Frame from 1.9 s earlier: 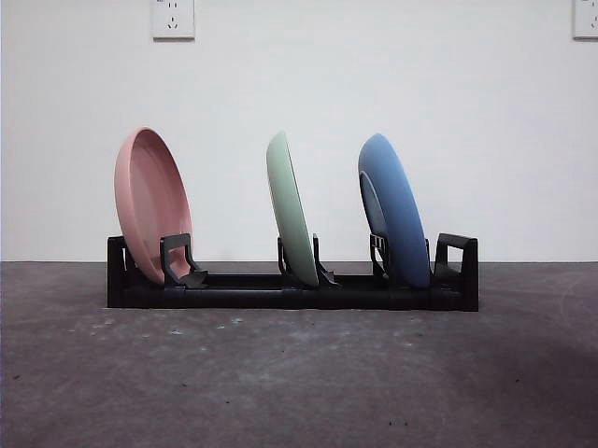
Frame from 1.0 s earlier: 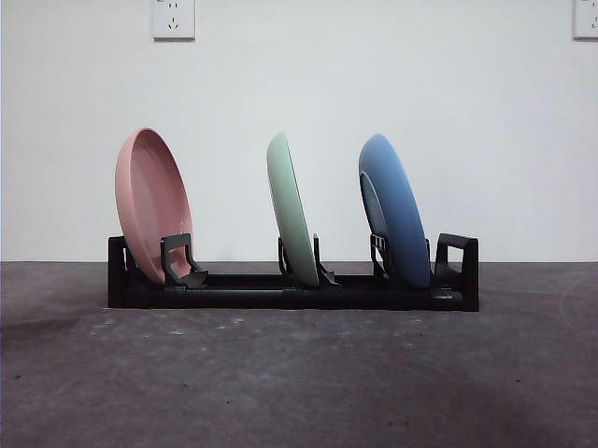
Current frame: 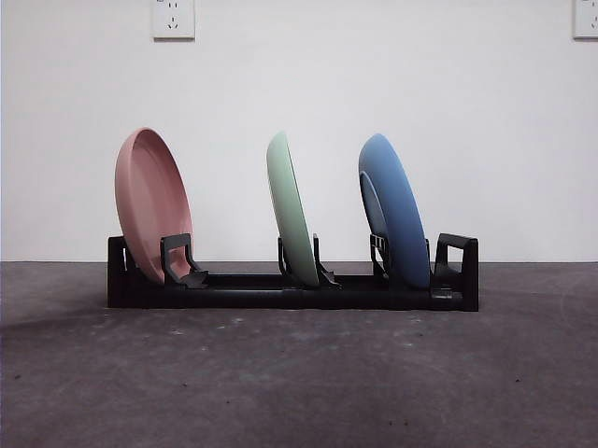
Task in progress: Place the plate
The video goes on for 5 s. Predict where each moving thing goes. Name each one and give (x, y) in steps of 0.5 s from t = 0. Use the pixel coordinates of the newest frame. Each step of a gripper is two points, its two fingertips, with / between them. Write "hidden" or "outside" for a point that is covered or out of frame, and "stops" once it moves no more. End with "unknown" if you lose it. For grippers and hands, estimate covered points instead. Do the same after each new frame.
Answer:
blue plate: (394, 211) (394, 211) (394, 211) (394, 211) (394, 211) (394, 211) (394, 200) (391, 145) (462, 21) (528, 68) (426, 264)
right gripper: outside outside outside (447, 6)/(502, 51) (385, 50)/(436, 108) (359, 125)/(398, 158) (366, 131)/(377, 133) (365, 74)/(377, 74) outside outside (320, 229)/(336, 222)

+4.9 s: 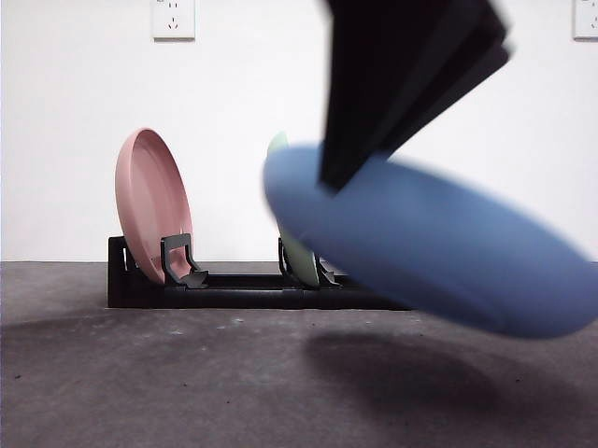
blue plate: (433, 241) (400, 354) (385, 373) stops
pink plate: (154, 206) (154, 206) (154, 206) (154, 206) (154, 206) (154, 206) (154, 206) (153, 206) (144, 183) (141, 147) (148, 51)
left gripper: outside outside outside (0, 42)/(56, 3) (24, 47)/(100, 10) (90, 77)/(159, 86) (117, 121)/(172, 147) (136, 142)/(147, 150) (125, 116)/(134, 127) (115, 81)/(124, 92) outside
right gripper: (329, 191)/(345, 186) (284, 371)/(301, 359) (168, 370)/(277, 337) outside outside outside outside outside outside outside outside

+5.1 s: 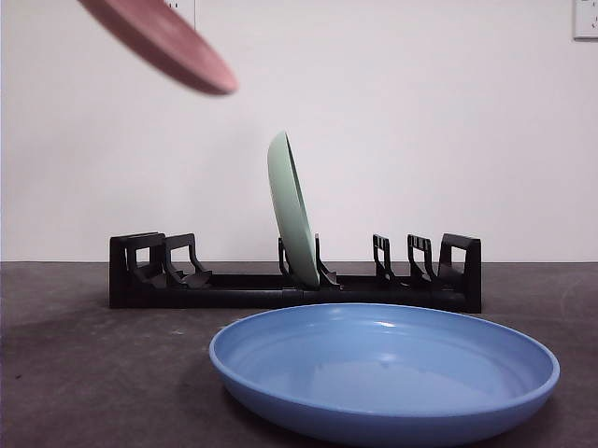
blue plate: (384, 374) (384, 374) (384, 374) (384, 374) (384, 374) (384, 374) (384, 374) (389, 375) (394, 376) stops
pink plate: (149, 22) (161, 0) (176, 18) (235, 112) (309, 178) (367, 242) (382, 310) (388, 331) (391, 347) (392, 357) (392, 357)
left gripper: outside outside outside (146, 146)/(162, 131) (191, 177)/(206, 163) (247, 233)/(260, 223) (263, 291)/(273, 286) (271, 285)/(284, 280) (252, 250)/(313, 211) (209, 175)/(294, 107) (165, 104)/(249, 24)

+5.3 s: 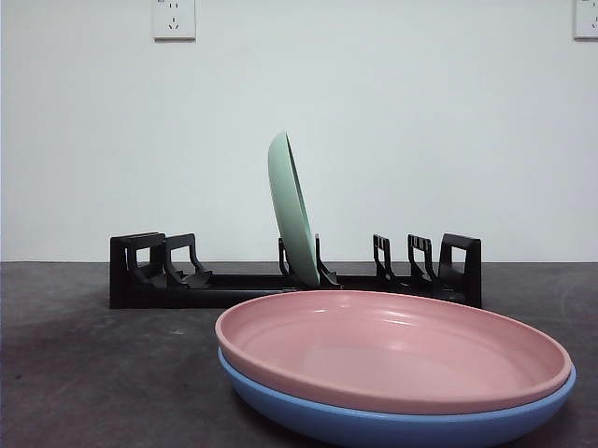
green plate: (292, 208) (292, 208) (292, 208) (292, 208) (292, 208) (292, 208) (291, 140) (343, 90) (422, 107) (424, 252) (410, 305)
right gripper: outside outside (390, 4)/(438, 59) (297, 39)/(344, 94) (262, 110)/(299, 143) (265, 137)/(282, 146) (269, 69)/(281, 71) (304, 14)/(316, 14) (350, 42)/(362, 36) (334, 242)/(347, 233) (284, 228)/(343, 213)

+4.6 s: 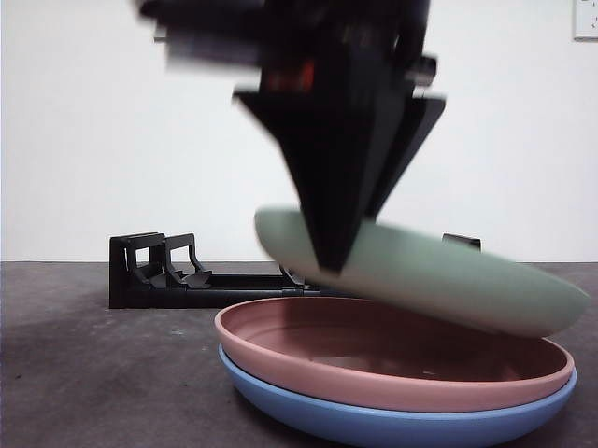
green plate: (422, 273) (408, 311) (397, 341) stops
right gripper: (331, 273)/(344, 262) (276, 221)/(343, 205) (243, 94)/(360, 99) outside outside outside outside outside outside outside outside

